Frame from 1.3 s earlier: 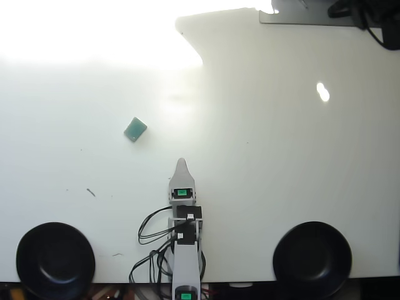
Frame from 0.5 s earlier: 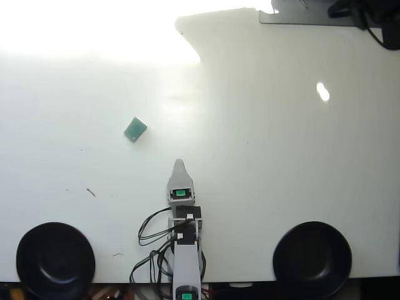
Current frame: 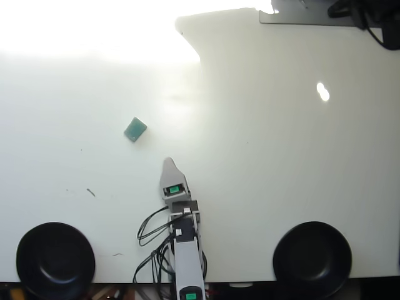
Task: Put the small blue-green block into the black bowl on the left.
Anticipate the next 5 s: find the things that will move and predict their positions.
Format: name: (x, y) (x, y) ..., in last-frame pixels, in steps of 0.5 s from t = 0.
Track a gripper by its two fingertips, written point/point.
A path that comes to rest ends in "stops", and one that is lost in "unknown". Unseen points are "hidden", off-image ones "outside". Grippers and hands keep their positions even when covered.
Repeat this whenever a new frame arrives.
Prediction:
small blue-green block: (136, 129) (135, 128) (134, 127) (134, 126) (134, 126) (131, 128) (111, 141) (88, 183) (66, 225) (57, 247) (58, 255)
gripper: (168, 148)/(174, 170) (144, 134)/(156, 155) (124, 115)/(139, 138) (113, 111)/(129, 131) (126, 115)/(135, 127) (125, 120)/(132, 129) (95, 133)/(104, 140) (55, 185)/(67, 186) (41, 240)/(52, 234) (37, 275)/(42, 262) (47, 281)/(50, 269)

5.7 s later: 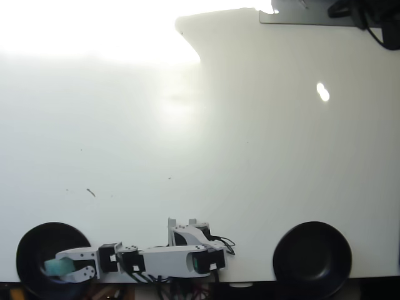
small blue-green block: (59, 267) (64, 262) stops
gripper: (49, 279)/(52, 265) (50, 283)/(56, 260) (47, 235)/(63, 220) (72, 180)/(90, 177) (123, 147)/(136, 156) (158, 142)/(164, 156) (171, 149)/(173, 164) (175, 151)/(175, 168) (174, 150)/(175, 170) stops

